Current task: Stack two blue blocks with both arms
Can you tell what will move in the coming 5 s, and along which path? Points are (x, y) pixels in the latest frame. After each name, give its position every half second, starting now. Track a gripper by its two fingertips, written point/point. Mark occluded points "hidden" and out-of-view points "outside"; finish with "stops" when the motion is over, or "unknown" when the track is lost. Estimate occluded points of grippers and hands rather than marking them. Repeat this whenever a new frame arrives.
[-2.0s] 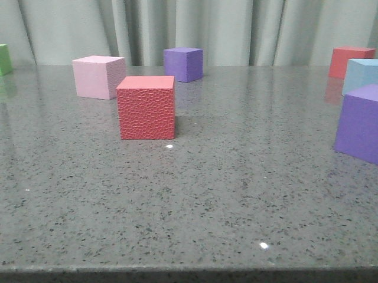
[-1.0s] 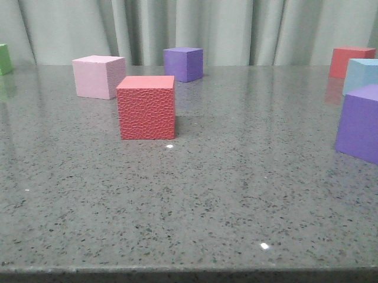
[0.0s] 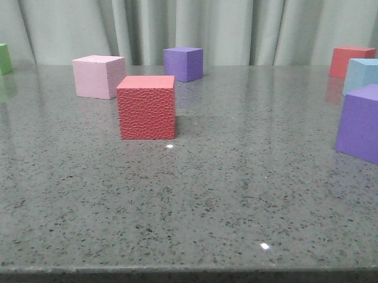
light blue block: (364, 78) (364, 78) (364, 78) (364, 78) (364, 78) (364, 78) (364, 78) (364, 73) (340, 63) (279, 52) (219, 40)
robot's right gripper: outside outside outside outside (372, 13)/outside (352, 55)/outside (345, 74)/outside (349, 79)/outside (326, 38)/(359, 41) (235, 28)/(266, 34) (195, 34)/(226, 42)

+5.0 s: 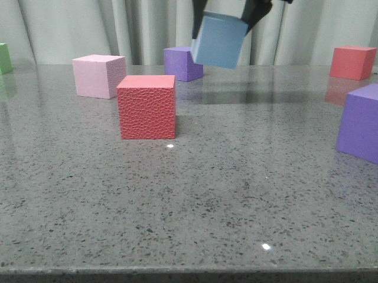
light blue block: (219, 40) (191, 53) (183, 54) (182, 56) (182, 59) (181, 69) (179, 77) (178, 80) stops
robot's right gripper: (195, 34)/(226, 42) (166, 42)/(197, 51) (164, 47)/(193, 56) (160, 42)/(189, 52) (162, 45)/(192, 55) (163, 60)/(192, 69) (162, 61)/(192, 69) (158, 59)/(195, 69) (162, 7)/(203, 18) outside outside

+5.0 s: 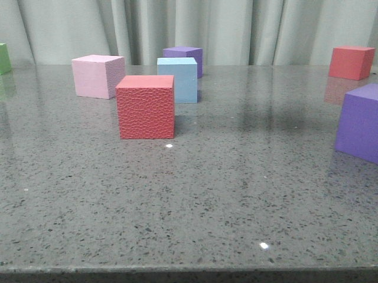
light blue block: hidden hidden hidden hidden hidden hidden hidden hidden (86, 5) (151, 17) (176, 23)

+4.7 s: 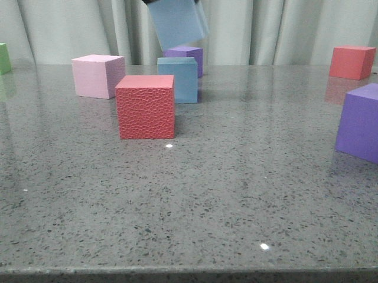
light blue block: (177, 22) (175, 25) (173, 27) (171, 30) (174, 39) (177, 41) stops
robot's left gripper: outside outside outside (149, 2)/outside (148, 3)/outside outside outside outside outside outside outside

